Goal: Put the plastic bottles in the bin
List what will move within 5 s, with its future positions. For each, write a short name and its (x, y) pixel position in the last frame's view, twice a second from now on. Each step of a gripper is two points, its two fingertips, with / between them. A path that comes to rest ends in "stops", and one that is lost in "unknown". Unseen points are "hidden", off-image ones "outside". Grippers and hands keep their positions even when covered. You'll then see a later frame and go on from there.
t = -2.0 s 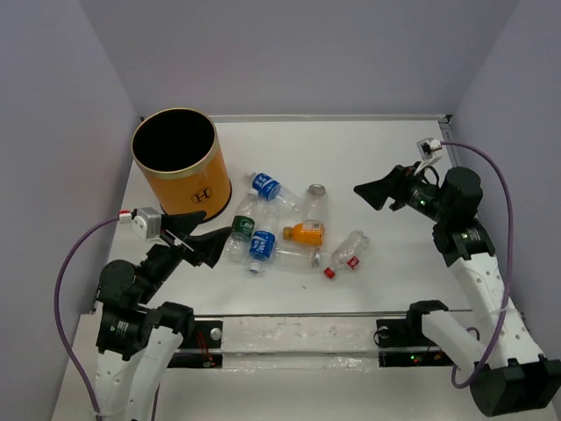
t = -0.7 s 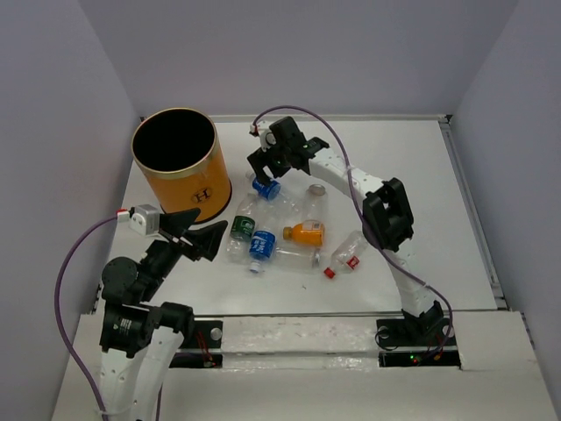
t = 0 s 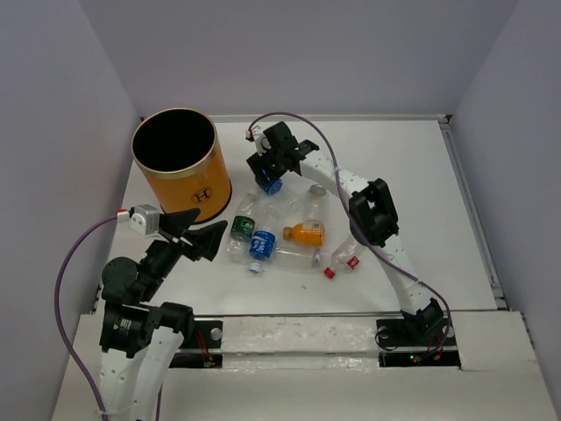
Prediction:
blue-label water bottle: (277, 191) (275, 191) (257, 128) (229, 96) (206, 104) (185, 136) (181, 166) hidden hidden hidden hidden
green-label water bottle: (243, 227) (243, 227) (243, 227) (243, 227) (243, 227) (243, 227) (243, 227) (243, 227) (243, 227) (236, 218) (212, 181)
robot's left gripper: (199, 208)/(225, 219) (199, 207)/(225, 217) (197, 207)/(223, 214) (176, 209)/(205, 213) (189, 235)/(215, 232) (199, 239)/(223, 234) (215, 231)/(240, 225) (238, 227)/(266, 223) (230, 217)/(256, 215) (233, 214)/(258, 214) (241, 210)/(257, 210)
robot's right gripper: (259, 184)/(271, 172) (260, 184)/(269, 176) (246, 136)/(259, 128) (196, 58)/(210, 45) (182, 86)/(195, 78) (179, 116)/(199, 106) (226, 127)/(245, 111) (301, 206)/(317, 195) (308, 223)/(322, 212) (307, 231)/(320, 218) (302, 235)/(315, 221)

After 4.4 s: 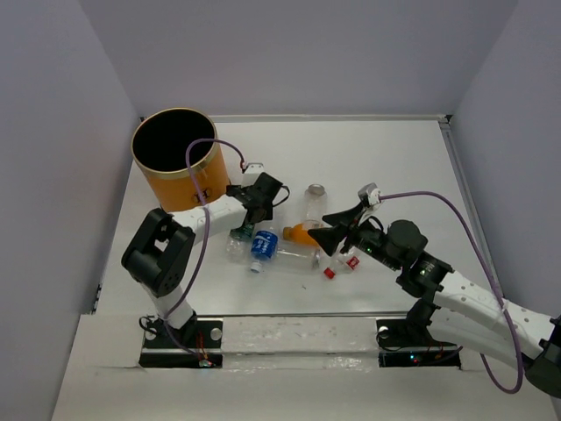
green-label water bottle: (243, 228) (218, 191) (194, 154) (174, 126) (168, 131) (180, 147) (185, 152) (185, 152) (185, 152) (184, 152) (180, 153)
blue-label water bottle: (266, 238) (267, 237) (268, 237) (269, 237) (271, 238) (268, 236) (270, 232) (259, 194) (215, 117) (194, 124) (196, 144)
robot's left gripper: (234, 212)/(259, 211) (241, 214)/(255, 213) (227, 149)/(246, 145) (151, 109)/(170, 99) (144, 106)/(162, 96) (136, 128)/(166, 110) (144, 163)/(177, 156) (160, 207)/(190, 201) (155, 213)/(184, 204) (156, 214)/(185, 204) (175, 206)/(204, 201)
robot's right gripper: (307, 231)/(320, 218) (304, 233)/(317, 220) (289, 233)/(307, 223) (276, 218)/(298, 212) (269, 217)/(292, 213) (264, 216)/(287, 213) (259, 215)/(279, 213) (254, 186)/(270, 186) (202, 77)/(221, 72) (176, 103)/(193, 93) (186, 116)/(213, 100)

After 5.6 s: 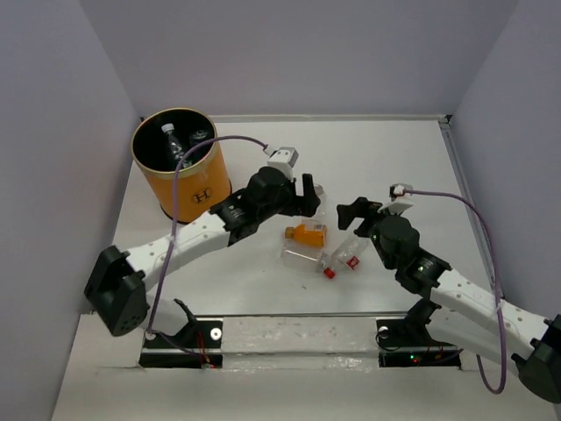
clear jar with silver lid: (314, 204) (314, 204) (314, 203) (303, 181) (215, 94) (175, 135) (159, 154) stops
small red-capped bottle: (348, 253) (348, 253) (347, 255) (351, 260) (354, 247) (339, 214) (286, 166) (219, 114) (186, 123) (187, 145) (188, 155)
robot's left gripper: (290, 195)/(317, 199) (304, 189)/(331, 196) (300, 198)/(323, 205) (300, 181)/(322, 185) (191, 88)/(219, 79) (142, 139)/(167, 124) (130, 142)/(159, 123) (106, 122)/(136, 102) (106, 125)/(132, 105) (113, 122)/(139, 104) (230, 151)/(255, 153)
robot's right gripper: (340, 204)/(367, 208) (353, 230)/(380, 238) (345, 240)/(371, 247) (342, 241)/(362, 249) (351, 225)/(369, 231) (344, 201)/(362, 204) (272, 139)/(293, 135) (199, 92)/(219, 83) (168, 109)/(186, 98) (168, 130)/(192, 113) (295, 177)/(315, 167)

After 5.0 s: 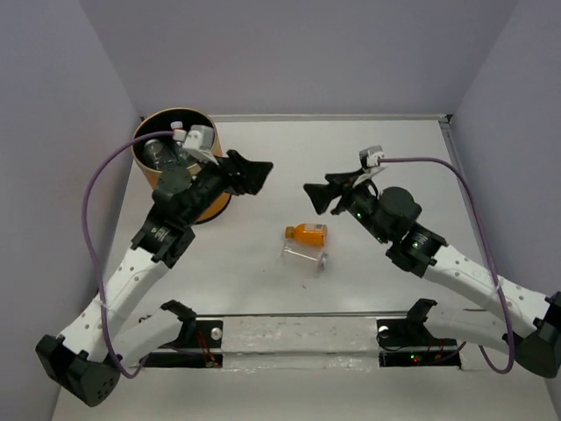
orange juice bottle: (307, 234) (307, 234) (307, 234) (305, 231) (288, 189) (226, 117) (160, 122) (162, 145) (165, 151) stops
clear jar with silver lid: (304, 257) (304, 257) (304, 258) (303, 260) (303, 259) (304, 256) (303, 259) (302, 262) (300, 261) (293, 250) (244, 192)
robot's left gripper: (240, 157)/(266, 161) (298, 219)/(321, 236) (303, 219)/(323, 240) (303, 217)/(319, 234) (294, 183)/(311, 194) (191, 97)/(217, 93) (133, 122)/(156, 109) (142, 144)/(168, 128) (147, 141)/(176, 126) (140, 148)/(170, 132) (122, 166)/(155, 153)
robot's right gripper: (303, 185)/(322, 177) (345, 238)/(360, 237) (345, 251)/(359, 250) (339, 253)/(357, 251) (323, 262)/(343, 253) (295, 244)/(316, 232) (293, 243)/(315, 228) (298, 256)/(320, 240) (294, 276)/(312, 258) (286, 265)/(300, 252) (234, 199)/(251, 184)

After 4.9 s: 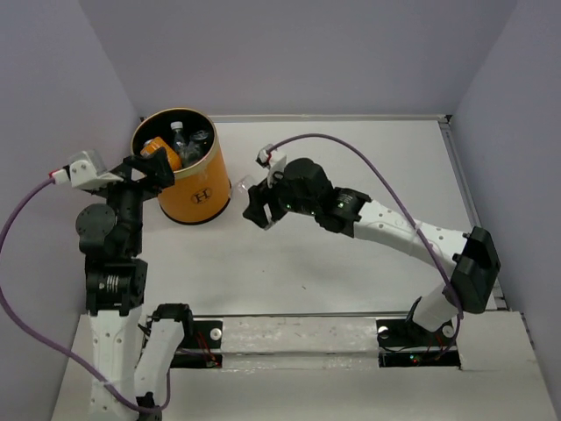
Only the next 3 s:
clear jar with silver lid: (254, 202) (181, 132) (173, 125) (178, 124) (175, 130) stops
robot's left gripper: (130, 160)/(162, 146) (130, 181)/(162, 170) (137, 189)/(168, 178) (130, 190)/(161, 178) (125, 193)/(155, 180) (121, 193)/(151, 179) (140, 189)/(170, 181)
robot's right gripper: (245, 213)/(261, 198) (173, 139)/(192, 122) (162, 131)/(180, 112) (165, 133)/(185, 112) (171, 148)/(189, 121) (171, 144)/(191, 117) (301, 171)/(301, 171)

